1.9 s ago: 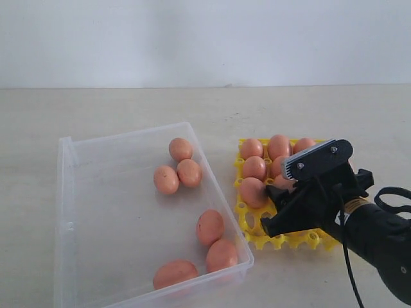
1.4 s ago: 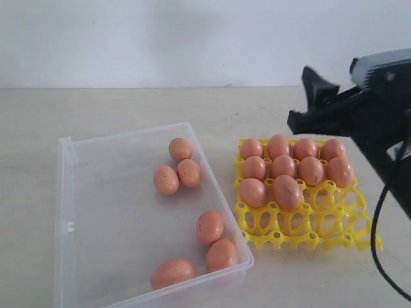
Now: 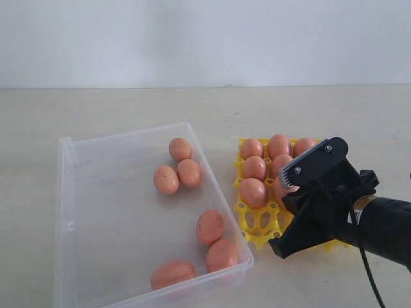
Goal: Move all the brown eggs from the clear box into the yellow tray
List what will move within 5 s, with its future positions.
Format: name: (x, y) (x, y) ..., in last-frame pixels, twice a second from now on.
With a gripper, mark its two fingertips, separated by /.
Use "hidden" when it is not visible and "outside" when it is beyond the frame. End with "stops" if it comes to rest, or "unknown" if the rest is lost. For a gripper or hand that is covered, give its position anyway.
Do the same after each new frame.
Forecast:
brown egg: (166, 180) (166, 180) (166, 180) (167, 182) (168, 187) (169, 192) (173, 195) (180, 194) hidden hidden (187, 203)
robot's right gripper: (287, 202)/(287, 202) (289, 211)/(289, 211) (271, 117)/(272, 117) (191, 170)/(192, 170) (121, 170)/(144, 153) (135, 187)/(153, 167) (136, 178)/(154, 154) (168, 191)/(193, 161) (165, 206)/(168, 168) (163, 214)/(172, 181) (174, 221)/(182, 198)

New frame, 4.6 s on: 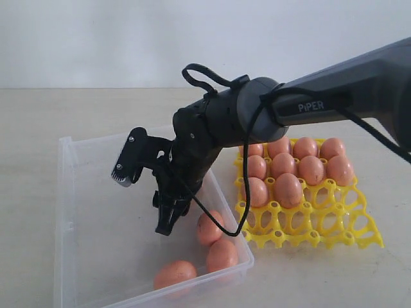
brown egg: hidden (187, 203) (186, 154) (347, 106) (356, 175) (327, 181) (315, 184) (315, 186) (317, 190) stops
robot's right gripper: (165, 212)/(173, 187) (171, 220)/(181, 198) (156, 150)/(179, 139) (322, 96)/(357, 94) (331, 173)/(360, 169) (297, 186)/(317, 173) (297, 187)/(316, 174) (295, 189)/(319, 174) (291, 135)/(321, 120) (337, 116)/(338, 116) (331, 204)/(331, 204)

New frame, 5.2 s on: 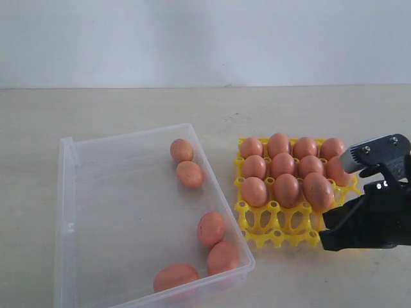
robot's right gripper: (328, 218)/(328, 218) (317, 221)/(317, 221) (316, 202)/(317, 202) (326, 198)/(327, 198) (326, 199)/(326, 199) (302, 174)/(302, 174) (213, 43)/(214, 43) (225, 101)/(226, 101) (281, 117)/(281, 117) (166, 173)/(174, 154) (182, 179)/(192, 149)

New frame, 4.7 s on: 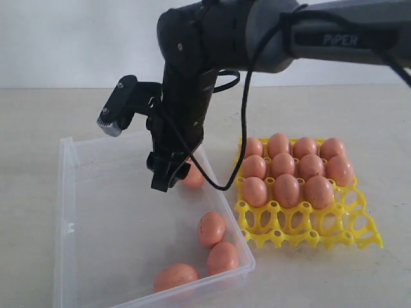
brown egg: (190, 175) (191, 175) (194, 176) (201, 181) (163, 139) (287, 101) (369, 104) (362, 140) (355, 175) stops
brown egg: (176, 278) (176, 278) (176, 276) (175, 269) (175, 277) stops
brown egg: (182, 151) hidden hidden hidden (204, 151) stops
brown egg: (211, 229) (211, 229) (213, 230) (216, 232) (219, 235) stops
brown egg: (223, 259) (223, 259) (223, 260) (225, 264) (227, 268) stops
clear plastic box: (145, 219) (145, 219) (147, 220) (153, 221) stops
robot's right gripper: (166, 183)/(176, 152) (179, 178)/(189, 148) (179, 187)/(194, 159) (194, 191)/(207, 173) (167, 175)/(185, 159) (192, 94)/(219, 88) outside (371, 134)/(395, 132) (338, 177)/(355, 166) stops

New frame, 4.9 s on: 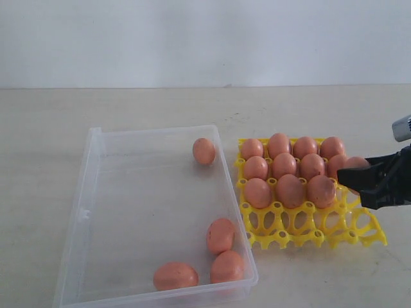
brown egg: (356, 175) (350, 191) stops
brown egg: (176, 277) (176, 277) (176, 277) (176, 277) (176, 277) (176, 277) (178, 276) (182, 274) (186, 272) (189, 269) (192, 261)
robot's right gripper: (340, 175)/(357, 165) (336, 172)/(358, 162) (356, 65)/(358, 66) outside (137, 53)/(137, 52) (239, 126)/(239, 126) (162, 265)/(168, 233) (157, 274)/(164, 243) (163, 283)/(170, 253) (169, 276)/(186, 248) (177, 269)/(198, 244)

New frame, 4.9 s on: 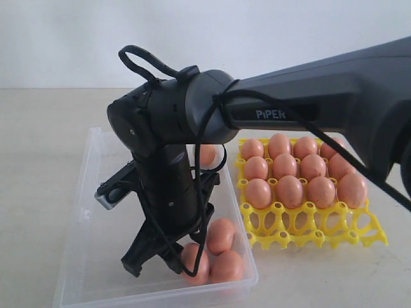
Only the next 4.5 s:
brown egg: (195, 264) (181, 251) (155, 205) (194, 138) (292, 125) hidden hidden hidden hidden (328, 205)
robot's right gripper: (177, 269)/(197, 243) (179, 274)/(198, 251) (110, 186)/(135, 169) (128, 119)/(154, 104) (302, 166)/(333, 158) (288, 219)/(313, 202) (391, 123)/outside outside outside (328, 203)/(347, 199)

